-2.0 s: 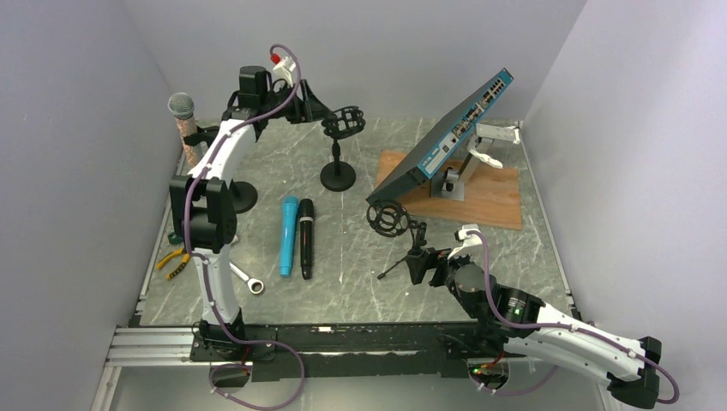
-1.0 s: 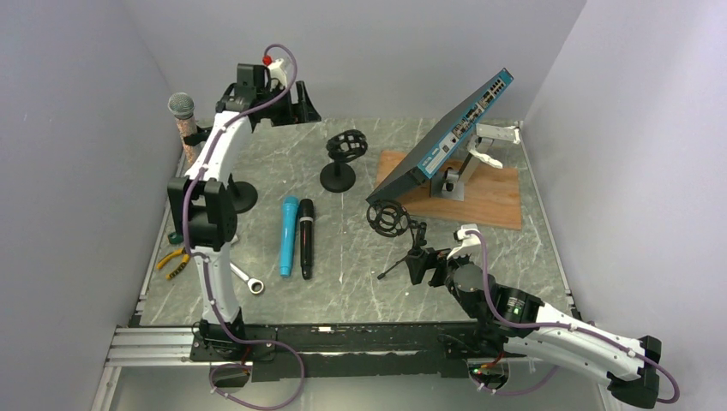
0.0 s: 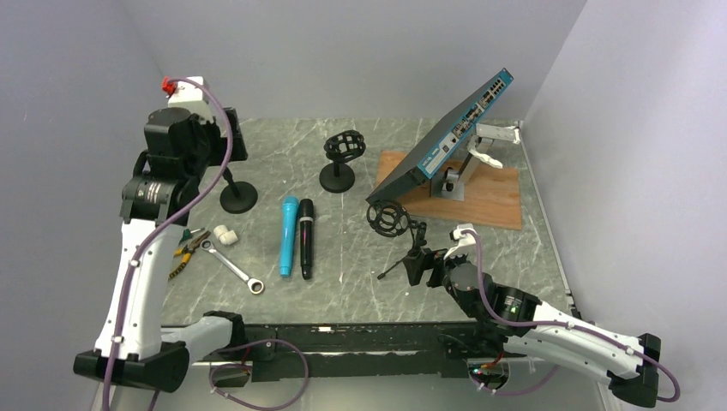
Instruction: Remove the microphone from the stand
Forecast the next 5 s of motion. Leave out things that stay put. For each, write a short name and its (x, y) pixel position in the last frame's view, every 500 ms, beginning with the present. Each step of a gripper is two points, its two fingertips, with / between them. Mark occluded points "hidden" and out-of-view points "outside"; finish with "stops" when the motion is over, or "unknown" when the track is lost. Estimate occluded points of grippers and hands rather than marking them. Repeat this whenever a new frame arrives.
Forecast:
black round-base stand with clip: (225, 175) (225, 175) (225, 175) (226, 176) (236, 179) (277, 180) (326, 223) (345, 236) (355, 247) stops
robot's left gripper: (198, 139)/(240, 136) (162, 134)/(202, 120) (168, 121)/(204, 112) (180, 121)/(197, 119) (181, 125)/(199, 123) (237, 113)/(256, 119) (320, 162)/(334, 173) (329, 171)/(345, 179) (345, 183)/(361, 192) stops
robot's right gripper: (405, 258)/(433, 252) (404, 258)/(433, 252) (396, 257)/(426, 248) (385, 250)/(414, 239) (384, 250)/(414, 238) (389, 239)/(421, 227) (380, 222)/(415, 206) (359, 231)/(393, 211) (350, 227)/(377, 208) (355, 220)/(368, 210) (356, 220)/(370, 211)

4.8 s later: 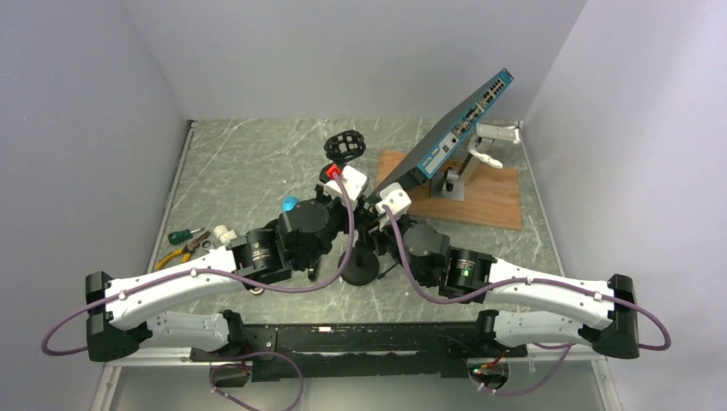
glittery microphone with silver head: hidden hidden hidden (348, 191) (313, 171) (271, 172) (257, 230) (264, 237) (269, 239) stops
robot's left gripper: (348, 184)/(363, 193) (349, 185)/(364, 194) (349, 184)/(364, 193) (348, 178)/(363, 188) (298, 149)/(317, 155) (260, 137)/(276, 137) (251, 212)/(265, 212) (264, 224)/(276, 222) (259, 228)/(280, 221) (254, 213)/(282, 204) (309, 174)/(327, 180)
robot's right gripper: (355, 221)/(372, 209) (357, 220)/(370, 211) (359, 221)/(370, 213) (360, 221)/(369, 214) (361, 221)/(372, 214) (367, 223)/(377, 215) (364, 226)/(375, 217) (366, 227)/(376, 219) (365, 228)/(376, 219) (363, 227)/(373, 219) (356, 237)/(385, 214)

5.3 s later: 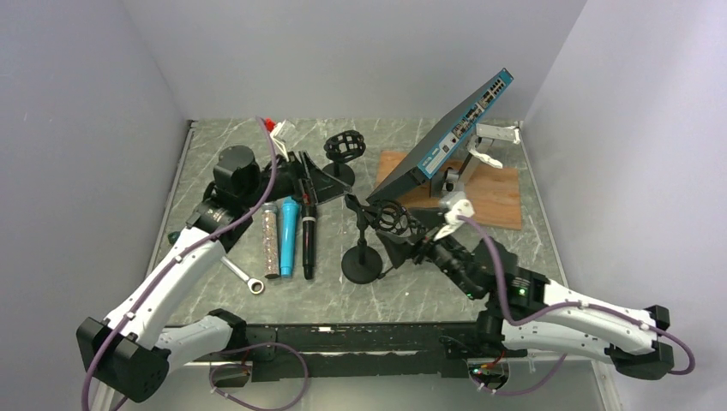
robot's left gripper: (336, 185)/(350, 188) (357, 203)/(369, 201) (359, 202)/(366, 201) (351, 201)/(359, 201) (345, 201)/(354, 201) (342, 201)/(352, 200) (346, 216)/(355, 215) (345, 214)/(354, 213) (311, 201)/(337, 206) (245, 176)/(280, 188) (232, 180)/(267, 191)
robot's right gripper: (378, 230)/(408, 208) (396, 236)/(426, 218) (397, 239)/(427, 221) (395, 239)/(426, 222) (392, 240)/(423, 223) (392, 240)/(423, 223) (391, 241)/(423, 224) (391, 241)/(422, 224) (395, 237)/(429, 221) (434, 213)/(472, 211) (464, 207)/(503, 206)

